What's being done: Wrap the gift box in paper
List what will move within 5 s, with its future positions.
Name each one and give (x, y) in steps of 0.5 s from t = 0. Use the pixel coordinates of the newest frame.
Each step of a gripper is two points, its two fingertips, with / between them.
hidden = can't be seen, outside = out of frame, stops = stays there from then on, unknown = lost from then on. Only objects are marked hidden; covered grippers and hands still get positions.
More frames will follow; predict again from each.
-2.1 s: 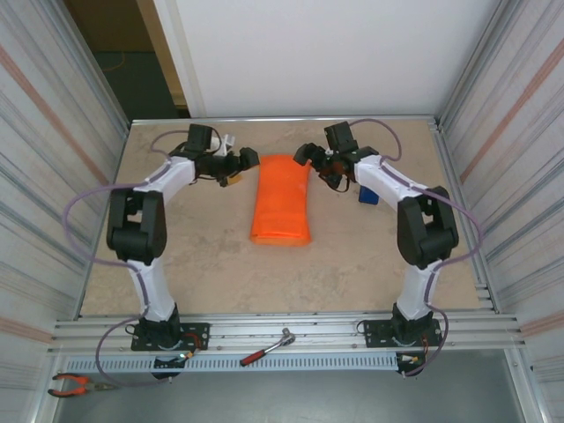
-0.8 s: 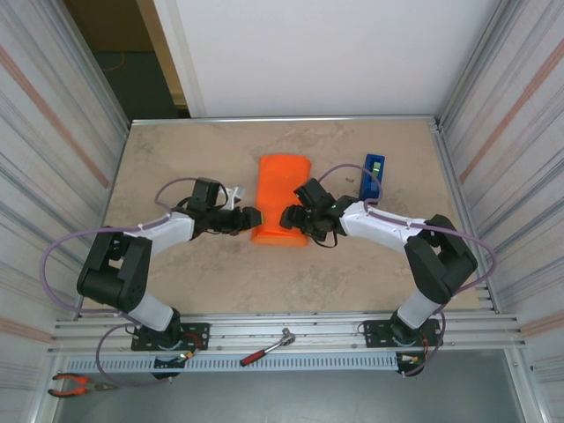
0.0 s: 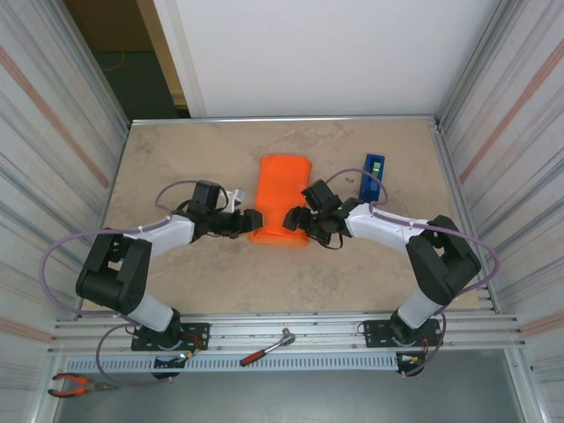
robot's left gripper: (255, 228)/(265, 224) (242, 215)/(256, 208) (250, 227)/(264, 221) (249, 233)/(264, 230) (248, 234)/(264, 233) (245, 222)/(264, 221) (251, 226)/(269, 227) (249, 228)/(268, 230) (250, 227)/(269, 228) stops
robot's right gripper: (289, 224)/(311, 234) (284, 222)/(304, 231) (286, 226)/(306, 235) (288, 228)/(309, 236) (289, 226)/(310, 233) (294, 221)/(313, 229) (296, 221)/(315, 227) (296, 217)/(302, 219) (286, 223)/(286, 223) (285, 220)/(286, 221) (301, 207)/(320, 214)

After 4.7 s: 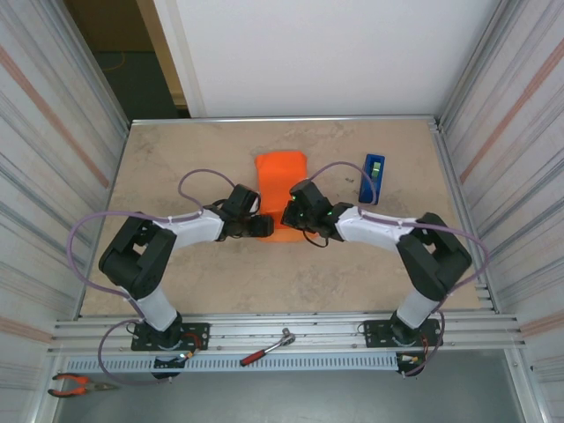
robot's left gripper: (252, 226)/(269, 227) (253, 224)/(270, 225) (262, 225)/(268, 225) (262, 227)/(270, 227) (261, 227)/(264, 227) (242, 223)/(270, 223) (252, 228)/(267, 228) (258, 239)/(266, 239) (258, 241)/(267, 241) (261, 234)/(267, 234) (265, 239)/(265, 239)
robot's right gripper: (287, 215)/(287, 215) (304, 213)/(324, 220) (302, 221)/(305, 222) (304, 225)/(305, 225) (304, 228)/(305, 228) (294, 224)/(323, 231) (299, 233)/(323, 239) (298, 234)/(315, 239) (300, 235)/(313, 239) (304, 236)/(308, 237) (306, 238)/(307, 238)

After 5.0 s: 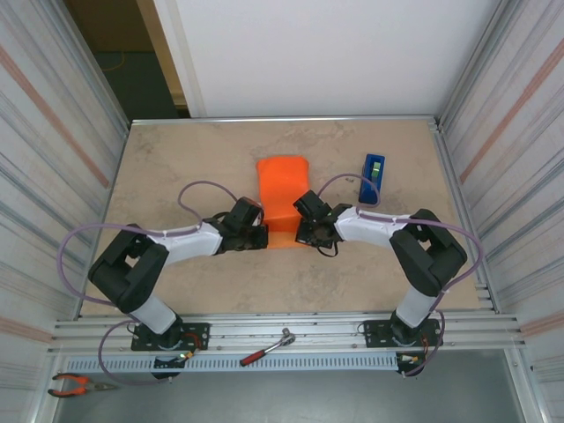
robot's left gripper: (265, 239)/(265, 239) (250, 237)/(268, 237) (260, 230)/(270, 230) (264, 230)/(268, 230) (263, 230)/(265, 230) (257, 230)/(269, 230) (259, 236)/(265, 236) (257, 236)/(268, 236) (262, 239)/(265, 239) (244, 229)/(272, 231) (231, 218)/(259, 218)
robot's right gripper: (306, 238)/(306, 238) (296, 228)/(323, 236) (298, 225)/(316, 230) (303, 229)/(305, 230) (297, 228)/(310, 231) (304, 230)/(305, 230) (304, 230)/(305, 230) (304, 230)/(305, 230) (304, 230)/(305, 231) (300, 223)/(329, 229) (301, 219)/(331, 222)

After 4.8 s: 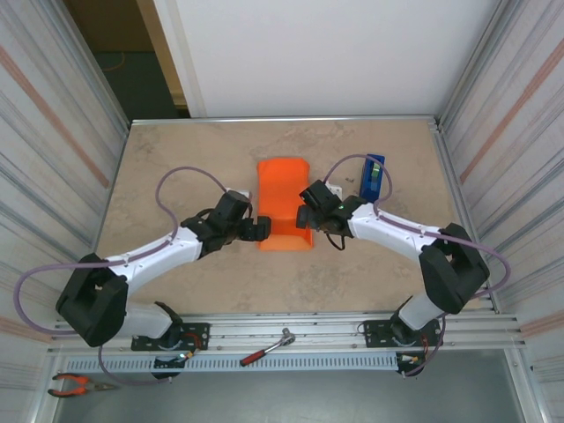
robot's left gripper: (235, 221)/(265, 224) (246, 222)/(261, 222) (254, 231)/(267, 231) (256, 234)/(266, 234) (259, 234)/(266, 234) (262, 237)/(267, 237) (257, 240)/(260, 240) (260, 240)/(261, 240) (261, 240)/(261, 240) (256, 235)/(264, 236) (260, 225)/(268, 226)
robot's right gripper: (305, 218)/(336, 222) (296, 226)/(325, 229) (296, 229)/(319, 232) (296, 231)/(312, 232) (299, 233)/(310, 234) (298, 234)/(308, 235) (300, 236)/(310, 238) (301, 237)/(309, 239) (303, 241)/(304, 241) (300, 236)/(320, 240) (300, 230)/(318, 234)

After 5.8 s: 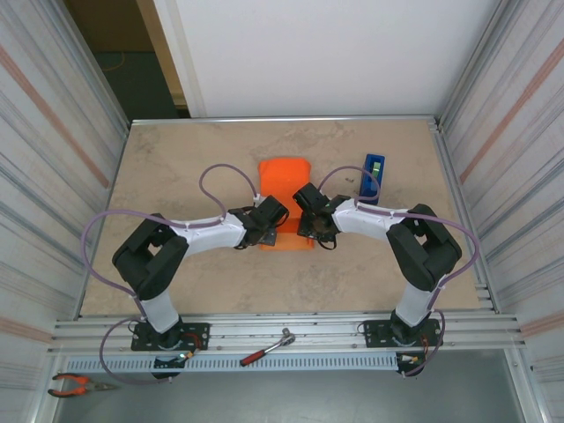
robot's left gripper: (260, 230)/(264, 231) (264, 232)/(265, 232) (263, 235)/(264, 235) (262, 240)/(263, 241) (256, 236)/(265, 237) (257, 242)/(263, 243) (259, 242)/(264, 243) (255, 236)/(267, 237) (260, 235)/(271, 237) stops
robot's right gripper: (305, 230)/(316, 233) (310, 233)/(311, 234) (309, 236)/(310, 237) (309, 239)/(309, 239) (303, 236)/(321, 240) (305, 241)/(315, 243) (307, 243)/(313, 244) (300, 235)/(318, 238) (301, 232)/(317, 235) (308, 233)/(309, 234) (303, 234)/(316, 237)

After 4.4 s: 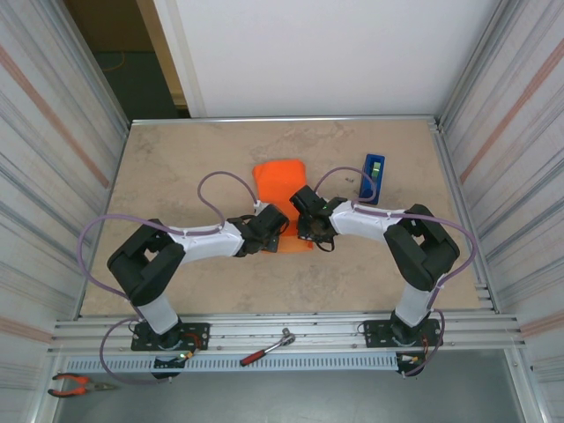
robot's left gripper: (266, 236)/(266, 236) (262, 237)/(267, 238) (256, 241)/(265, 242) (262, 245)/(263, 245) (252, 237)/(264, 239) (248, 233)/(264, 238) (254, 233)/(271, 236) (254, 232)/(271, 234) (255, 234)/(269, 236) (259, 236)/(269, 238) (251, 226)/(267, 230)
robot's right gripper: (306, 233)/(311, 234) (303, 233)/(315, 236) (308, 237)/(317, 239) (312, 241)/(312, 241) (309, 241)/(318, 243) (306, 242)/(324, 246) (303, 234)/(321, 238) (305, 235)/(321, 239) (310, 236)/(320, 238) (311, 236)/(312, 236) (310, 240)/(326, 243)

